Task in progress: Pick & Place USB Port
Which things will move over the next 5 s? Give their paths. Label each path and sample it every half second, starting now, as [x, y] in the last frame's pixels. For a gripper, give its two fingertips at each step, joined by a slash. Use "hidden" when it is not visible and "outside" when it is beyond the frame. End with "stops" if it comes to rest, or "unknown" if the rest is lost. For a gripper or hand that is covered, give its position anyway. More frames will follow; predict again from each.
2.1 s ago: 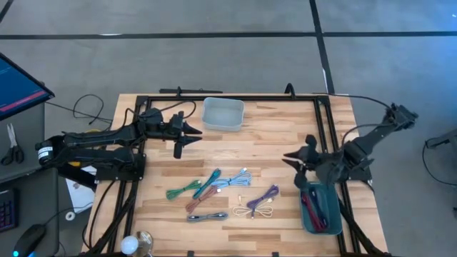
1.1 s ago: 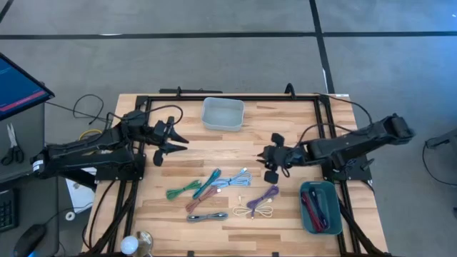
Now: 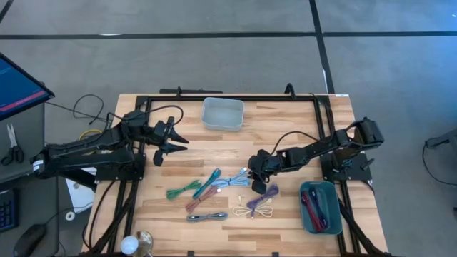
light blue USB cable: [232, 182] [232, 182] [232, 182] [231, 183] [230, 180] [228, 169] [227, 156] [224, 135] [222, 117] [222, 115] [223, 112]
pink USB cable: [202, 198] [202, 198] [202, 198] [202, 199] [203, 197] [208, 190] [212, 185] stops
robot's right gripper: [247, 177]/[248, 174] [245, 179]/[246, 176] [245, 180]/[246, 177] [245, 180]/[245, 179] [243, 179]/[243, 179] [245, 160]/[245, 160] [242, 150]/[242, 150] [237, 129]/[237, 129] [235, 111]/[235, 111] [228, 107]/[228, 107] [233, 107]/[233, 107]

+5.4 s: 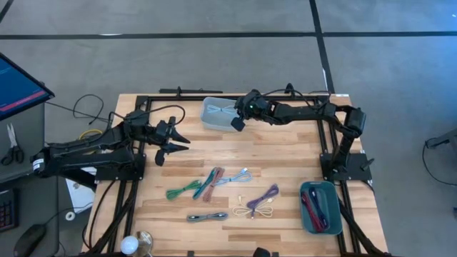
light blue USB cable: [233, 178] [233, 178] [233, 178] [233, 178] [233, 178] [233, 178] [233, 178] [233, 178] [233, 178] [233, 178] [231, 166]
robot's right gripper: [234, 107]/[234, 107] [234, 107]/[234, 107] [231, 107]/[233, 104] [236, 118]/[237, 115] [242, 155]/[242, 151] [240, 177]/[240, 174] [248, 182]/[248, 179] [246, 181]/[246, 177] [246, 183]/[245, 179] [245, 181]/[245, 181] [245, 167]/[245, 167]

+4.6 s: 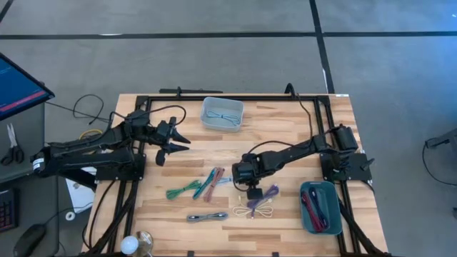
light blue USB cable: [233, 178] [231, 163] [223, 133] [220, 113] [220, 113] [221, 116] [222, 116] [220, 119] stops
robot's right gripper: [245, 180]/[245, 180] [245, 162]/[245, 162] [237, 136]/[237, 136] [236, 114]/[236, 114] [233, 116]/[233, 116] [232, 116]/[232, 116] [233, 115]/[233, 114] [228, 119]/[229, 117] [233, 132]/[234, 129] [251, 159]/[251, 156] [257, 170]/[257, 167]

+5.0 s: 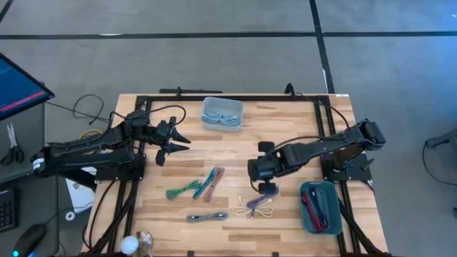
robot's left gripper: [191, 143]/[189, 148] [191, 143]/[189, 148] [195, 153]/[194, 157] [205, 146]/[204, 150] [207, 147]/[206, 151] [207, 148]/[206, 152] [207, 148]/[206, 152] [207, 148]/[206, 152] [211, 146]/[211, 149] [203, 143]/[205, 147] [210, 134]/[211, 138]
robot's right gripper: [257, 170]/[257, 167] [267, 168]/[267, 166] [277, 157]/[277, 157] [284, 154]/[284, 154] [288, 161]/[288, 161] [292, 161]/[292, 161] [292, 164]/[292, 164] [288, 146]/[288, 146] stops

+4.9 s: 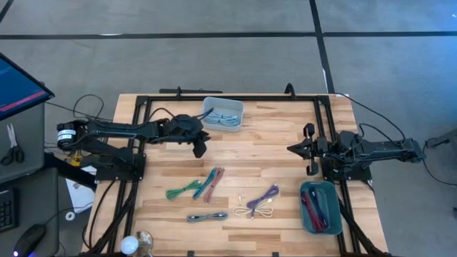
teal USB cable: [206, 183] [206, 183] [206, 183] [206, 183] [206, 183] [206, 183] [206, 178] [212, 161] [217, 145] [218, 138] [218, 138]
robot's left gripper: [209, 135]/[211, 138] [208, 149]/[209, 152] [210, 170]/[211, 173] [209, 170]/[210, 173] [206, 176]/[209, 182] [209, 178]/[210, 182] [211, 176]/[211, 176] [219, 160]/[219, 161] [221, 142]/[221, 143] [222, 136]/[222, 137] [223, 135]/[223, 136]
robot's right gripper: [287, 148]/[287, 148] [287, 148]/[287, 148] [286, 146]/[286, 146] [286, 146]/[286, 146] [286, 146]/[286, 146] [286, 146]/[286, 146] [286, 146]/[286, 146] [286, 141]/[286, 141] [284, 138]/[284, 135] [270, 140]/[270, 136] [249, 140]/[250, 136]

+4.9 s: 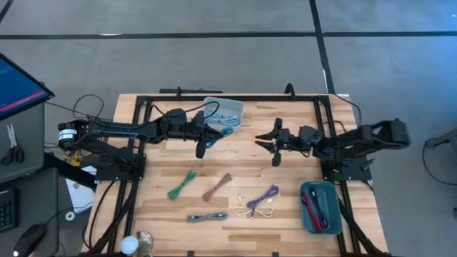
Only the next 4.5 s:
teal USB cable: [218, 138] [217, 139] [217, 139] [217, 139] [217, 139] [217, 139] [217, 139] [221, 138] [245, 138] [260, 138]
robot's left gripper: [223, 135]/[223, 136] [223, 136]/[223, 136] [221, 137]/[221, 138] [221, 137]/[221, 138] [221, 137]/[221, 138] [221, 138]/[221, 138] [221, 136]/[221, 139] [219, 134]/[219, 140] [209, 136]/[209, 142] [207, 138]/[207, 144]
robot's right gripper: [255, 140]/[255, 136] [233, 142]/[234, 138] [227, 139]/[228, 135] [226, 138]/[226, 137] [227, 138]/[228, 133] [226, 136]/[226, 132] [226, 134]/[226, 134] [227, 135]/[227, 135] [244, 133]/[244, 133] [276, 141]/[276, 141]

